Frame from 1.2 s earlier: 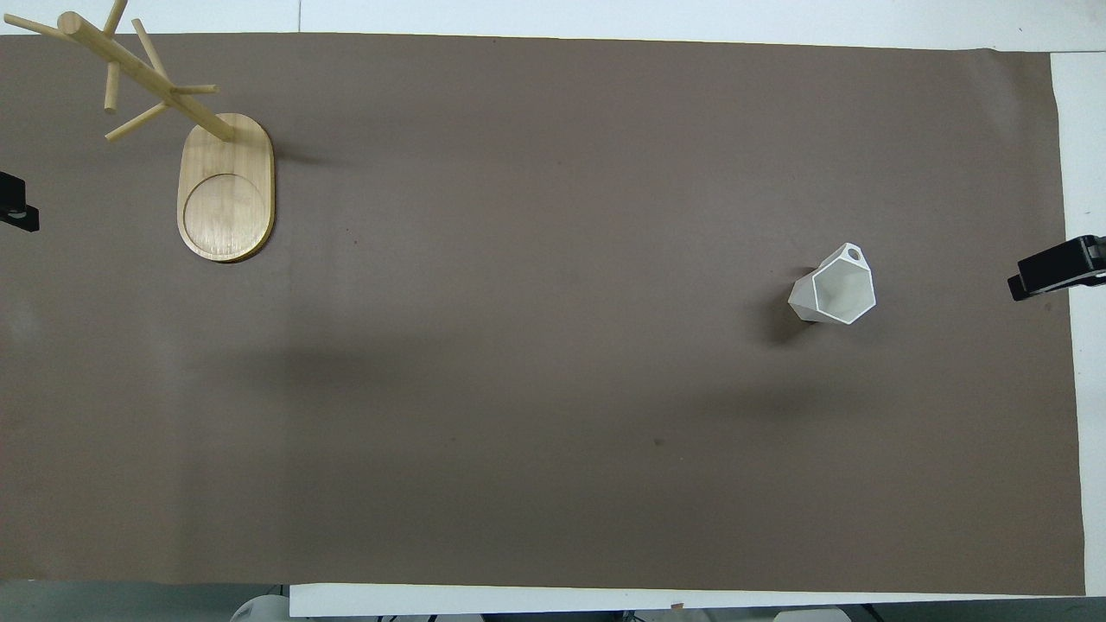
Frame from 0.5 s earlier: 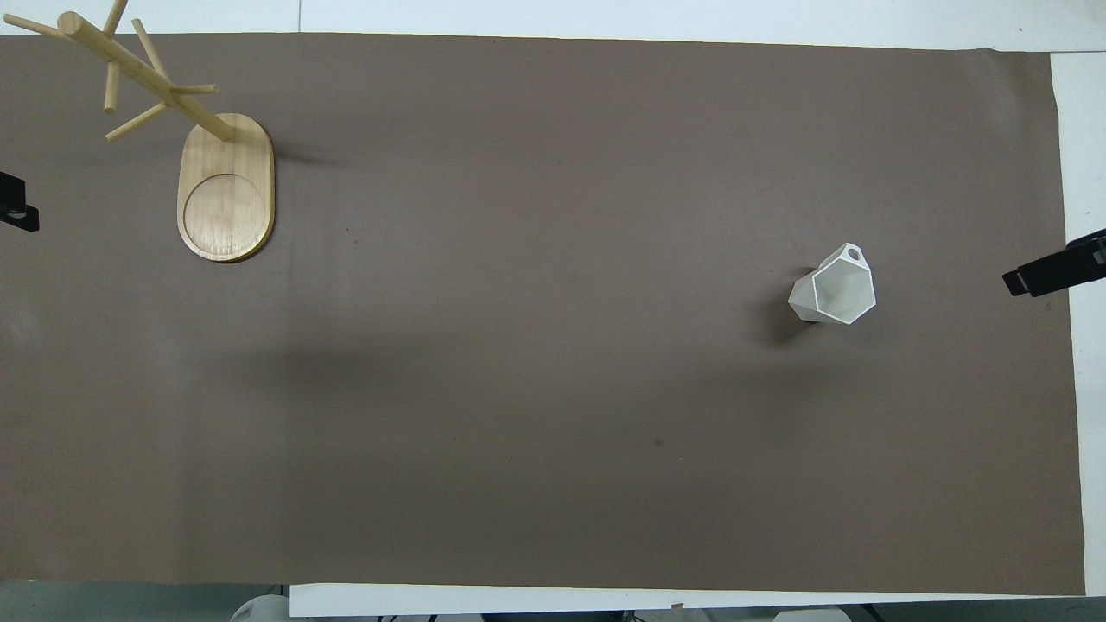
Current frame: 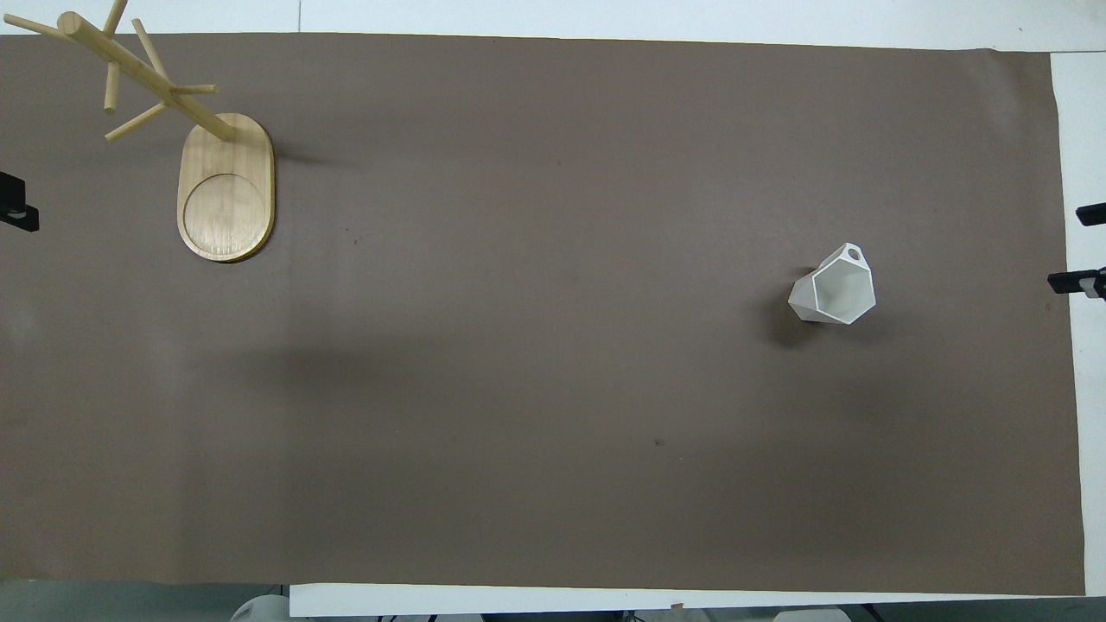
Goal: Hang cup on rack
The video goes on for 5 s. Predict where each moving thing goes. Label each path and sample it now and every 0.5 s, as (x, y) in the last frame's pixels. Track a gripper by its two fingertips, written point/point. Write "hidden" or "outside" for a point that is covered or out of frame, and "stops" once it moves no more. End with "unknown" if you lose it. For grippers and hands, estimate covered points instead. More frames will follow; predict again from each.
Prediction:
white hexagonal cup: (835, 287) (835, 287) (835, 287) (835, 287) (832, 287) (822, 288) (783, 270) (676, 239) (560, 238) (532, 244) (517, 239)
robot's left gripper: (23, 219)/outside (23, 219)/outside (23, 219)/outside (23, 219)/outside (23, 219)/outside (23, 219)/outside (57, 210)/outside (259, 183)/(169, 193) (464, 202)/(382, 219) (504, 243)/(444, 254) (495, 264)/(491, 265)
robot's right gripper: (1083, 217)/(1054, 279) (967, 245)/(965, 310) (873, 267)/(868, 331) (857, 274)/(849, 336) (836, 265)/(826, 327) (812, 268)/(802, 330) (779, 259)/(774, 312) (670, 210)/(663, 271) (546, 224)/(528, 285) (528, 224)/(508, 285) (522, 227)/(503, 287)

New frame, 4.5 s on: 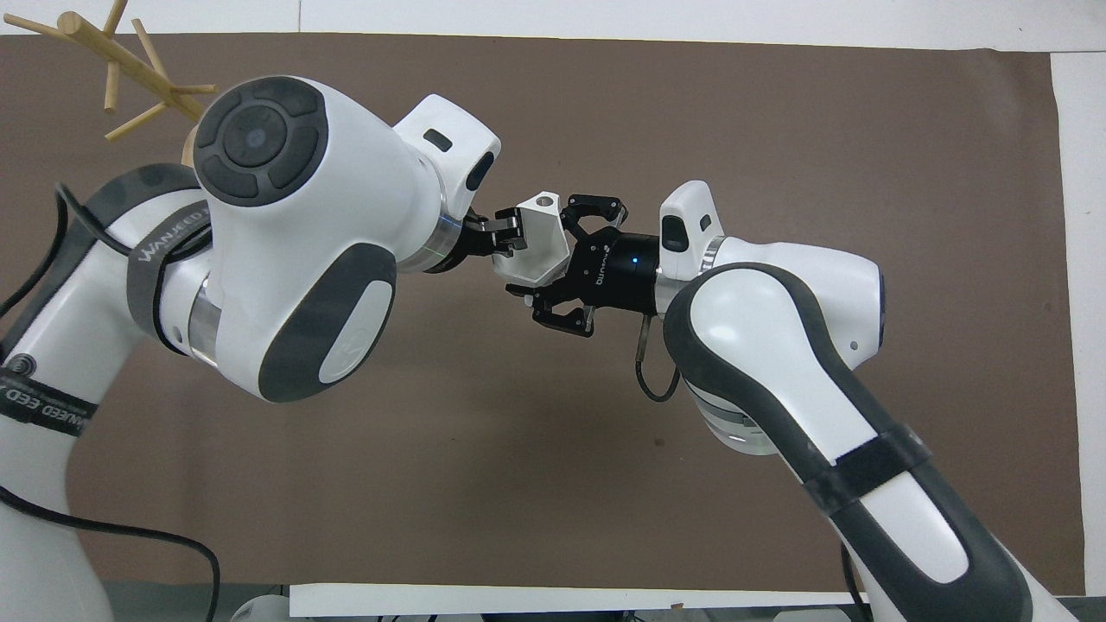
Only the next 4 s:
white hexagonal cup: (532, 244) (517, 239) (475, 213) (349, 128) (265, 124) (233, 122) (215, 125) stops
robot's left gripper: (504, 243)/(444, 253) (495, 264)/(491, 265) (442, 232)/(438, 234) (326, 151)/(324, 154) (247, 151)/(246, 154) (204, 148)/(202, 150) (170, 142)/(143, 183) (127, 201)/(54, 239) outside
robot's right gripper: (528, 224)/(508, 285) (522, 227)/(503, 287) (555, 194)/(531, 270) (770, 197)/(762, 274) (970, 204)/(954, 280) (1079, 236)/(1012, 289) outside/(1053, 288) outside/(1058, 286) outside/(1052, 293)

